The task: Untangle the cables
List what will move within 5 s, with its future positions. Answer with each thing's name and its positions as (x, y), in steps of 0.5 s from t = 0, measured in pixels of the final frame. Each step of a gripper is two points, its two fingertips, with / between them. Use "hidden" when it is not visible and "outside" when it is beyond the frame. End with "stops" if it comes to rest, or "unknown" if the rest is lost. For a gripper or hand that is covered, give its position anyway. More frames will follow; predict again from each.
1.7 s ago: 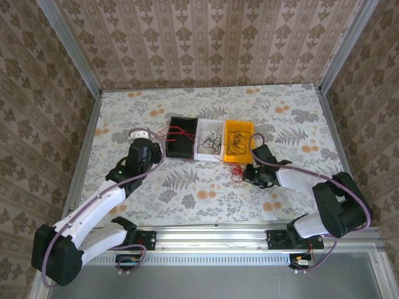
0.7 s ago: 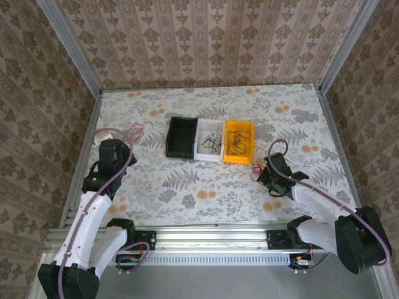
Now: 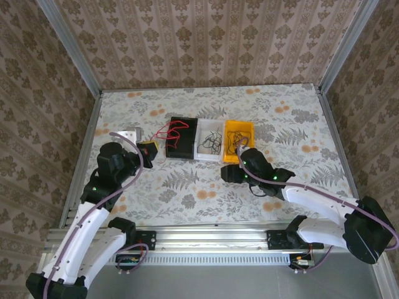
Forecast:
red cable: (171, 132) (174, 133) (175, 134) (165, 130) (154, 116) (180, 120) (184, 126) (184, 131) (184, 132) (183, 134) (181, 137)
red cable: (233, 173) (194, 153) (182, 144) (202, 152) (231, 168) stops
robot's left gripper: (155, 142)/(156, 142) (163, 145)/(163, 145) (163, 146)/(163, 146) (144, 136)/(144, 136) (148, 131)/(148, 131) (172, 132)/(172, 131) (172, 136)/(172, 136) (176, 134)/(176, 134) (175, 136)/(175, 136) (174, 137)/(174, 137) (171, 143)/(171, 143)
robot's right gripper: (223, 171)/(235, 170) (185, 155)/(197, 151) (180, 139)/(181, 139) (208, 163)/(209, 163) (244, 170)/(244, 170) stops

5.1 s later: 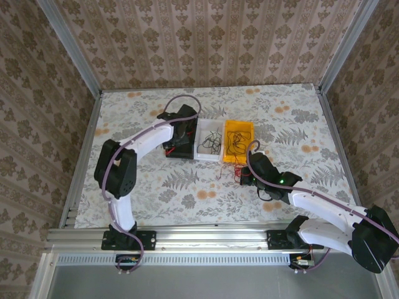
red cable: (181, 138) (183, 135) (184, 134) (186, 133) (188, 131) stops
red cable: (233, 169) (233, 169) (235, 166) (238, 163) (240, 160) (236, 152) (212, 122) (191, 120) (187, 127) (190, 130) (190, 130)
black bin: (181, 138) (181, 138) (184, 136) (187, 134) (189, 133) stops
white bin: (209, 140) (209, 140) (212, 136) (214, 132) (216, 128) stops
yellow bin: (238, 141) (238, 141) (240, 135) (242, 128) (243, 123) stops
robot's left gripper: (172, 142)/(172, 142) (181, 133)/(181, 133) (181, 135)/(189, 133) (185, 120)/(199, 117) (208, 157)/(220, 163) (189, 156)/(203, 159) (134, 169)/(146, 158) (132, 175)/(143, 164) (132, 176)/(144, 165) (134, 174)/(146, 164) (171, 158)/(185, 155)
robot's right gripper: (243, 171)/(244, 171) (243, 172)/(243, 172) (242, 172)/(243, 172) (242, 173)/(242, 173) (241, 166)/(242, 166) (242, 161)/(242, 161) (218, 122)/(219, 122) (197, 125)/(197, 125) (192, 133)/(198, 132) (191, 125)/(202, 125) (234, 159)/(247, 159)

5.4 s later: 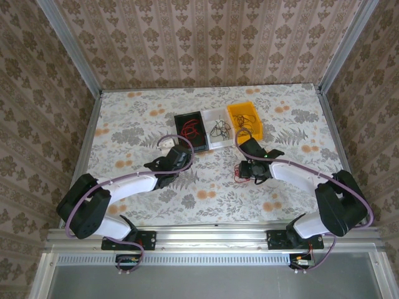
red cable: (242, 173) (236, 170) (231, 168) (236, 169) (236, 169) (226, 168) (210, 166) (182, 164) (153, 155) (161, 145) (179, 136)
red cable: (243, 174) (237, 172) (232, 171) (238, 171) (238, 171) (236, 170) (235, 169) (241, 168) (277, 171) (264, 172) (259, 173)
robot's left gripper: (172, 160)/(185, 156) (182, 159)/(195, 156) (212, 159)/(223, 162) (224, 161)/(234, 165) (229, 166)/(234, 169) (232, 165)/(232, 165) (200, 168)/(200, 168) (172, 170)/(172, 170) (140, 166)/(140, 166) (155, 141)/(155, 141) (179, 121)/(187, 119)
robot's right gripper: (243, 172)/(253, 173) (242, 171)/(242, 171) (236, 169)/(236, 169) (244, 173)/(244, 173) (244, 172)/(245, 173) (245, 172)/(246, 172) (267, 177)/(267, 177) (278, 177)/(278, 177) (287, 178)/(287, 178) (276, 177)/(276, 177) (270, 174)/(270, 174)

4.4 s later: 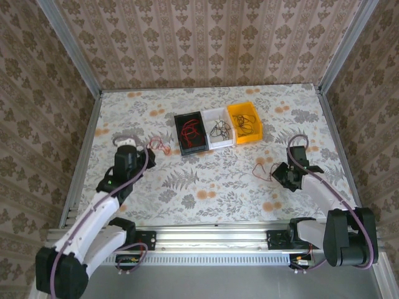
red cable: (158, 146) (175, 138) (190, 132) stops
red cable: (265, 172) (260, 173) (251, 168) (225, 143) (199, 126) (193, 132) stops
robot's left gripper: (150, 151)/(150, 151) (180, 123)/(182, 123) (165, 123)/(183, 118) (136, 169)/(152, 157) (131, 173)/(145, 159) (133, 174)/(147, 161) (133, 173)/(148, 160) (108, 169)/(127, 153) (93, 164)/(113, 153) (96, 157)/(117, 148) (109, 147)/(130, 141)
robot's right gripper: (279, 177)/(279, 178) (271, 175)/(272, 175) (262, 169)/(262, 169) (236, 135)/(237, 135) (206, 118)/(206, 118) (197, 129)/(198, 129) (194, 122)/(204, 122) (251, 128)/(272, 132) (271, 143)/(294, 145) (271, 138)/(292, 139) (267, 137)/(288, 137)

